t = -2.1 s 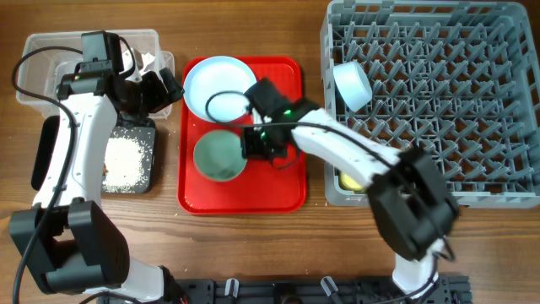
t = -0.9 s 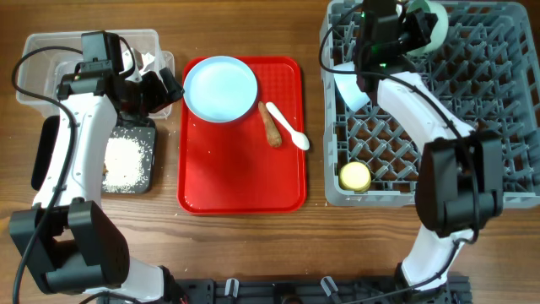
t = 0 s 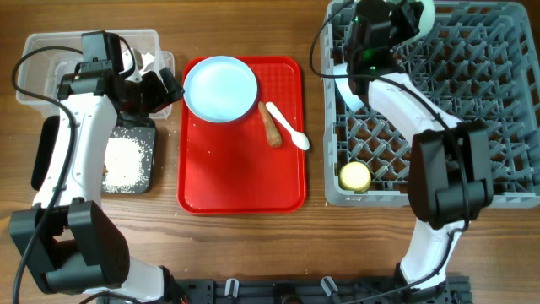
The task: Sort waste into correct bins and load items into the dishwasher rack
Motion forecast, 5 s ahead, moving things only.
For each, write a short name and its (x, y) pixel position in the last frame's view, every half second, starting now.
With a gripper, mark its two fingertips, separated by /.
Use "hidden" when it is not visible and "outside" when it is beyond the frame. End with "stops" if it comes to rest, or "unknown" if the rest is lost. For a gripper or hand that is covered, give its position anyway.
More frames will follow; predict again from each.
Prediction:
green bowl: (414, 20) (403, 36) (391, 52) stops
light blue plate: (220, 89) (220, 89) (220, 89) (220, 89) (220, 89) (225, 90) (234, 90) (236, 89) (236, 89) (232, 89) (225, 88)
robot's right gripper: (420, 6)/(421, 6) (424, 19)/(424, 19) (371, 29)/(398, 3) (284, 36)/(326, 15) (240, 51)/(274, 49) (244, 88)/(255, 90) (249, 84)/(267, 87) (252, 66)/(271, 67) (265, 80)/(280, 83) (265, 96)/(266, 97) (263, 85)/(263, 85)

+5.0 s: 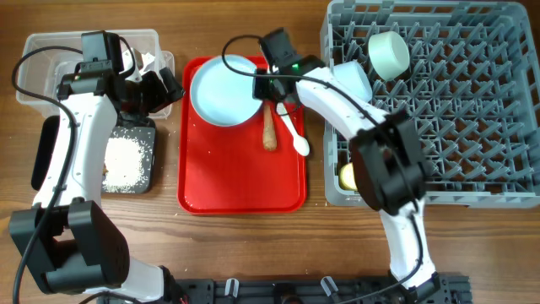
light blue plate: (226, 90) (317, 93) (415, 99) (413, 102) (409, 105) stops
robot's right gripper: (262, 90)/(263, 90) (366, 33)/(366, 33) (473, 87)/(473, 87) (446, 88)/(446, 88) (441, 82)/(442, 82) (348, 79)/(393, 71) (245, 95)/(276, 92) (253, 93)/(284, 91) (262, 116)/(287, 113) (272, 118)/(296, 112) (290, 110)/(308, 102)

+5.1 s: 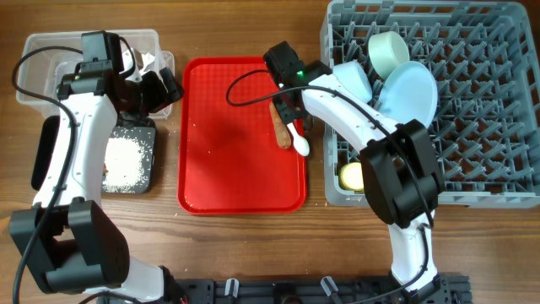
white plastic spoon: (293, 130) (287, 133) (281, 139) (279, 140) (285, 150) (283, 149) (285, 143) (321, 108) (402, 110) (449, 140) (439, 170)
carrot: (279, 126) (275, 127) (267, 130) (246, 131) (232, 130) (235, 131) stops
robot's right gripper: (290, 111)/(306, 102) (286, 123)/(299, 114) (279, 136)/(292, 127) (270, 149)/(284, 139) (284, 154)/(294, 149) (287, 153)/(288, 152) (287, 148)/(288, 148) (293, 111)/(294, 111) (422, 91)/(424, 91) (448, 135)/(449, 136) (433, 152)/(433, 153)

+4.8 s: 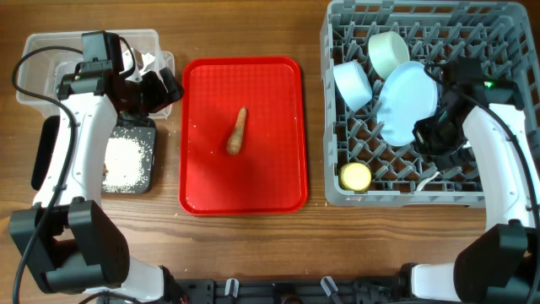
carrot: (237, 132) (237, 132) (237, 132) (238, 132) hidden hidden (95, 154) stops
robot's left gripper: (150, 110)/(183, 90) (145, 108)/(179, 88) (233, 94)/(267, 103) (231, 134)/(253, 137) (235, 135)/(238, 135) (90, 149)/(91, 145) (90, 164)/(96, 132) (73, 155)/(80, 112) stops
robot's right gripper: (427, 159)/(427, 159) (342, 109)/(385, 117) (356, 103)/(405, 107) (357, 107)/(406, 112) (357, 107)/(406, 112) (357, 103)/(405, 110) (357, 102)/(405, 110) (373, 126)/(425, 120) (391, 124)/(439, 123) (377, 155)/(421, 152) (373, 158)/(417, 152)

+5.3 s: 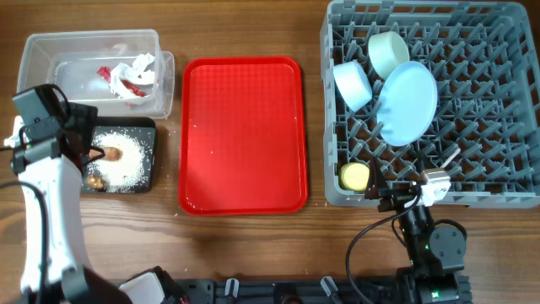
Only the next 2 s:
robot's left gripper: (77, 159)/(85, 115) (115, 163)/(144, 142) (123, 169)/(160, 155) stops

